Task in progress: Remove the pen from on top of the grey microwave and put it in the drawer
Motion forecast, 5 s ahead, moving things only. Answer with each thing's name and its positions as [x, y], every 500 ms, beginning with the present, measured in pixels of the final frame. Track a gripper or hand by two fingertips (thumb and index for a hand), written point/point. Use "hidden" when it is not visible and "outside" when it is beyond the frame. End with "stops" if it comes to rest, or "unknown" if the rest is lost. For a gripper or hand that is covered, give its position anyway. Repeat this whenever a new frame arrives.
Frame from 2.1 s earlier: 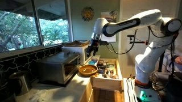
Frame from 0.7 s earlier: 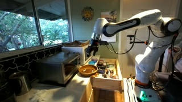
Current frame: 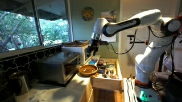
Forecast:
human hand: outside outside [167, 54]/[165, 57] [168, 53]/[167, 55] [168, 57]/[167, 60] [170, 62]/[169, 66] [173, 59]/[172, 63] [173, 55]/[173, 59] [174, 56]/[173, 60] [174, 52]/[174, 56] [180, 54]/[181, 57]
gripper: [94, 56]/[88, 57] [91, 47]/[85, 47] [82, 42]/[76, 39] [78, 42]/[72, 39] [80, 42]/[74, 39] [78, 42]/[71, 40] [73, 46]/[66, 44] [76, 48]/[69, 48] [79, 50]/[72, 51] [77, 50]/[70, 51] [72, 50]/[65, 50]

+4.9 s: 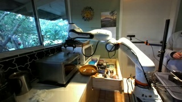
pen: [68, 53] [68, 53] [68, 53] [68, 53] [69, 46] [74, 42] [80, 44] [80, 44] [79, 44] [82, 45] [88, 47]
human hand: [179, 54]/[181, 57] [181, 55]/[181, 59] [180, 56]/[181, 59] [181, 49]/[181, 52] [174, 41]/[173, 43] [169, 40]/[167, 42] [169, 40]/[167, 42] [181, 49]/[181, 52] outside [160, 46]/[158, 49] [158, 47]/[157, 50]
gripper: [73, 50]/[67, 50] [71, 53]/[64, 53] [70, 53]/[67, 54] [70, 53]/[69, 53] [69, 47]/[68, 47] [76, 41]/[74, 41] [82, 43]/[81, 43] [82, 45]/[81, 45] [81, 45]/[80, 45] [82, 46]/[81, 46] [88, 48]/[87, 48]

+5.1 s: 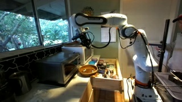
pen: [90, 48] [91, 50] [92, 53] [93, 55] [102, 58] [106, 61] [107, 62] [111, 64] [112, 65] [109, 66] [108, 69]
human hand: [158, 48]/[156, 50] [158, 49]/[156, 51] [157, 50]/[156, 53] [158, 51]/[157, 54] [170, 51]/[170, 54] [173, 52]/[174, 55] [159, 57]/[157, 60] [158, 56]/[157, 59] [156, 56]/[155, 59] [155, 60]/[153, 63] [155, 62]/[154, 65]
gripper: [90, 48]/[89, 49] [92, 51]/[91, 51] [92, 51]/[90, 52] [93, 55]/[92, 55] [104, 59]/[103, 59] [106, 60]/[105, 60] [108, 62]/[107, 62] [114, 64]/[113, 65] [114, 65]/[113, 65] [110, 64]/[109, 64] [109, 68]/[108, 68]

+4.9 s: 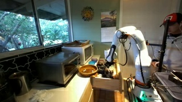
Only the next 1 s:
human hand: [155, 63]/[154, 66] [155, 56]/[155, 59] [159, 45]/[158, 48]
gripper: [109, 67]/[108, 67] [110, 69]/[107, 69] [110, 64]/[105, 65]

